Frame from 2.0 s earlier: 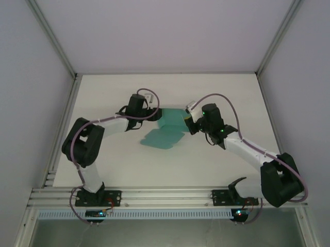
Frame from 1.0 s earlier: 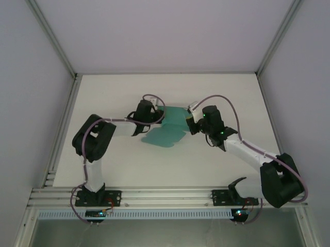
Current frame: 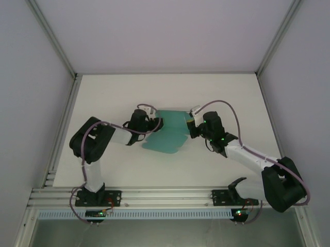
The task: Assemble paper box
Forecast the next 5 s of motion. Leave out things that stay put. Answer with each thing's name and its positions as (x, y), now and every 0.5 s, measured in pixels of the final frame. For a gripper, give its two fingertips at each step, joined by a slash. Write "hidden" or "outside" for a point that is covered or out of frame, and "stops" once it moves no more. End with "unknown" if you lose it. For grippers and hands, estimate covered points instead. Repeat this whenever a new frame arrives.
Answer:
teal paper box: (167, 131) (167, 130) (166, 128) (165, 127) (163, 125) (162, 125) (161, 128) (161, 129) (161, 127) stops
robot's left gripper: (155, 119)/(163, 119) (157, 118)/(164, 118) (164, 115)/(164, 115) (160, 117)/(161, 117) (147, 114)/(148, 114) (151, 111)/(152, 111) (151, 113)/(152, 113) (154, 116)/(154, 116) (156, 117)/(157, 117) (157, 112)/(157, 112) (156, 113)/(156, 113)
robot's right gripper: (187, 122)/(187, 122) (187, 122)/(187, 122) (186, 122)/(187, 121) (186, 123)/(186, 122) (186, 125)/(200, 119) (199, 104)/(217, 102) (189, 110)/(206, 107) (193, 110)/(210, 108) (191, 109)/(208, 107) (191, 108)/(208, 103) (178, 118)/(193, 109)

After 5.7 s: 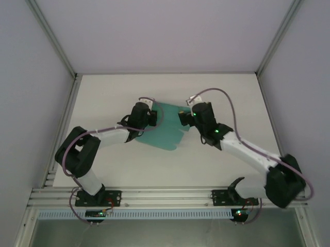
robot's right gripper: (182, 112)/(200, 105) (193, 135)/(211, 130) (190, 127)/(207, 123) (182, 119)/(199, 115) (187, 120)/(205, 116) (196, 121)/(206, 118) (193, 121)/(196, 119) (196, 116)/(197, 116) (194, 111)/(199, 110) (211, 111)/(230, 111) (197, 119)/(207, 118)

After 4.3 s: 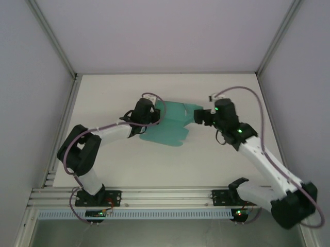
teal paper box: (168, 122) (166, 123) (165, 122) (166, 121) (168, 122) (168, 122) (170, 122) (172, 123) (173, 124) (173, 126) (176, 126)
robot's left gripper: (158, 110)/(159, 110) (158, 109)/(159, 109) (158, 109)/(159, 109) (156, 109)/(157, 109) (156, 114)/(156, 114) (155, 115)/(156, 115) (158, 116)/(159, 116) (160, 115)/(160, 115) (162, 116)/(162, 116) stops
robot's right gripper: (196, 112)/(213, 110) (206, 116)/(221, 117) (184, 122)/(189, 119) (176, 117)/(184, 114) (173, 119)/(181, 117) (174, 118)/(179, 117) (182, 116)/(183, 116) (184, 116)/(186, 116) (185, 118)/(191, 117) (185, 114)/(193, 113) (189, 114)/(189, 114)

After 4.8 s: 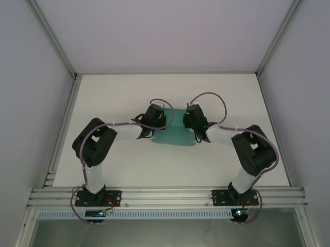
teal paper box: (174, 127) (178, 126) (177, 122) (176, 127) (174, 131) (174, 132) (173, 133) (170, 133) (169, 131) (169, 127) (169, 123)
robot's left gripper: (163, 117)/(163, 117) (164, 116)/(165, 116) (164, 115)/(164, 115) (163, 113)/(164, 113) (168, 116)/(169, 116) (170, 116)/(171, 116) (164, 122)/(167, 123) (164, 115)/(168, 117) (168, 113)/(169, 114) (169, 111)/(170, 111) (160, 107)/(161, 107)
robot's right gripper: (186, 116)/(190, 116) (192, 116)/(193, 116) (188, 111)/(192, 112) (183, 111)/(200, 109) (187, 99)/(200, 96) (171, 108)/(173, 107) (166, 112)/(166, 111) (167, 111)/(167, 111) (168, 110)/(168, 110) (170, 111)/(178, 108) (178, 119)/(194, 115)

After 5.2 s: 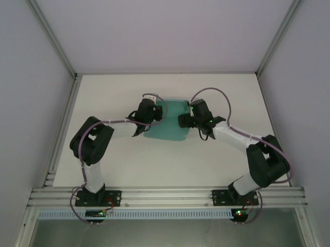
teal paper box: (169, 120) (169, 119) (167, 118) (166, 122) (166, 126) (166, 128) (165, 129) (165, 131) (166, 133) (165, 132) (162, 130)
robot's left gripper: (160, 106)/(161, 106) (161, 106)/(162, 106) (157, 104)/(158, 103) (156, 108)/(158, 108) (154, 115)/(158, 115) (153, 116)/(160, 117) (155, 118)/(162, 118) (150, 120)/(157, 121) (151, 121)/(158, 122) (155, 120)/(156, 120) (153, 116)/(153, 116)
robot's right gripper: (180, 119)/(194, 116) (184, 111)/(187, 110) (185, 109)/(185, 109) (183, 112)/(183, 112) (181, 120)/(182, 120) (182, 121)/(182, 120) (181, 121)/(181, 121) stops

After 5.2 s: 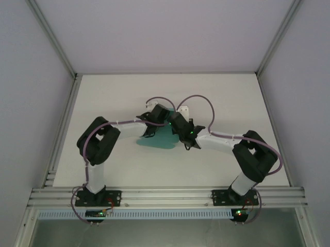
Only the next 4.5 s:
teal paper box: (161, 129) (164, 131) (165, 131) (164, 130) (164, 130) (165, 131) (166, 133) stops
robot's left gripper: (153, 116)/(154, 116) (149, 118)/(157, 118) (151, 116)/(161, 118) (152, 118)/(158, 119) (158, 115)/(158, 115) (156, 114)/(156, 114) (151, 118)/(159, 118) (157, 119)/(159, 119) (156, 117)/(157, 117) (156, 117)/(157, 117)
robot's right gripper: (180, 121)/(180, 121) (181, 123)/(182, 123) (183, 124)/(184, 124) (184, 123)/(184, 123) (183, 123)/(184, 123) (182, 122)/(182, 122) (182, 124)/(183, 124) (183, 124)/(184, 124) (178, 118)/(197, 114) (201, 124)/(213, 124)

